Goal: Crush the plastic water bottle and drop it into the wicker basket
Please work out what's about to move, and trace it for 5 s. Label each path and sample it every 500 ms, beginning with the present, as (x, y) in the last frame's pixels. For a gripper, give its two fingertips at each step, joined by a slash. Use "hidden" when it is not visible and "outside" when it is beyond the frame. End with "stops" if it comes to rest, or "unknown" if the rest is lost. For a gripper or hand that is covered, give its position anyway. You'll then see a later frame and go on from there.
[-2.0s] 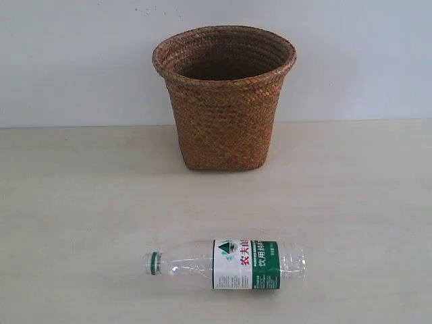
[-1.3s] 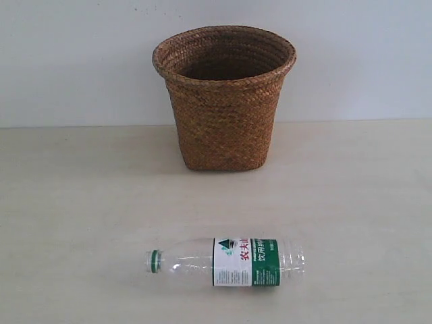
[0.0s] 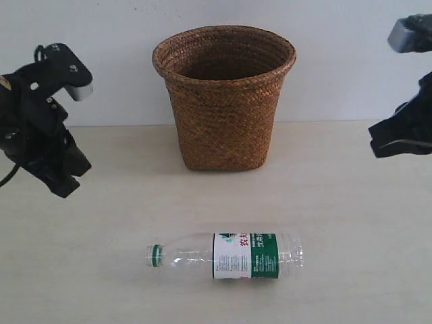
clear plastic water bottle: (225, 256) (225, 257) (226, 260) (226, 258) (231, 257) (231, 259) (228, 265) (226, 271) (231, 263) (230, 259) (227, 262)
robot's left gripper: (83, 166)/(85, 168) (130, 222)/(122, 249) (161, 235)/(149, 281) (170, 248)/(162, 288) (171, 261)/(168, 282) (171, 263)/(168, 284) (171, 264)/(168, 285) (168, 269)/(165, 289) (168, 268)/(165, 289) (167, 265)/(165, 285) (165, 264)/(162, 284)
robot's right gripper: (375, 149)/(375, 149) (303, 202)/(303, 202) (283, 217)/(283, 217) (282, 215)/(283, 215) (274, 223)/(274, 223) (252, 243)/(252, 243) (250, 266)/(250, 266) (248, 273)/(248, 273) (253, 237)/(253, 237) (220, 247)/(220, 247) (215, 271)/(215, 271)

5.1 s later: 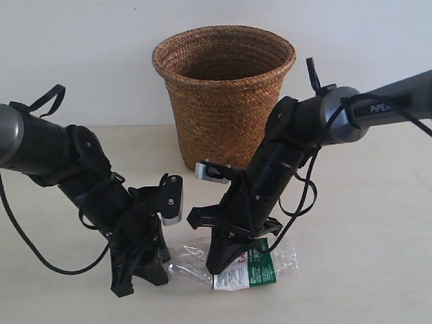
clear plastic water bottle: (226, 263) (225, 263) (228, 256) (225, 262) (227, 256) (226, 255) (222, 257) (219, 259) (221, 257) (226, 251) (225, 206)
robot's left gripper: (165, 264)/(162, 284) (164, 264)/(161, 285) (166, 264)/(164, 284) (166, 264)/(164, 284) (166, 264)/(164, 284) (166, 264)/(164, 284) (164, 264)/(163, 284) (162, 263)/(160, 283) (162, 263)/(160, 283) (164, 263)/(162, 283) (181, 209)/(182, 228)
robot's right gripper: (213, 273)/(213, 273) (211, 266)/(211, 266) (252, 250)/(252, 250) (251, 271)/(251, 271) (249, 237)/(249, 237) (222, 244)/(222, 244) (218, 261)/(218, 261) (214, 264)/(214, 264) (214, 265)/(214, 265) (217, 218)/(217, 218) (380, 153)/(381, 153)

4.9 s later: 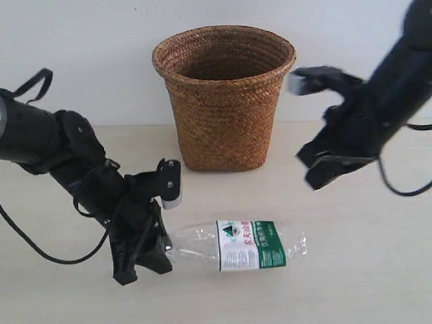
clear plastic water bottle: (230, 246) (205, 46) hidden hidden hidden hidden hidden hidden hidden hidden hidden
robot's left gripper: (168, 251)/(167, 271) (151, 4)/(190, 49) (170, 63)/(173, 68) (97, 139)/(99, 141) outside outside outside outside outside outside outside
robot's right gripper: (309, 182)/(309, 182) (354, 169)/(354, 169) (351, 161)/(351, 161) (412, 174)/(412, 174) outside outside outside outside outside stops

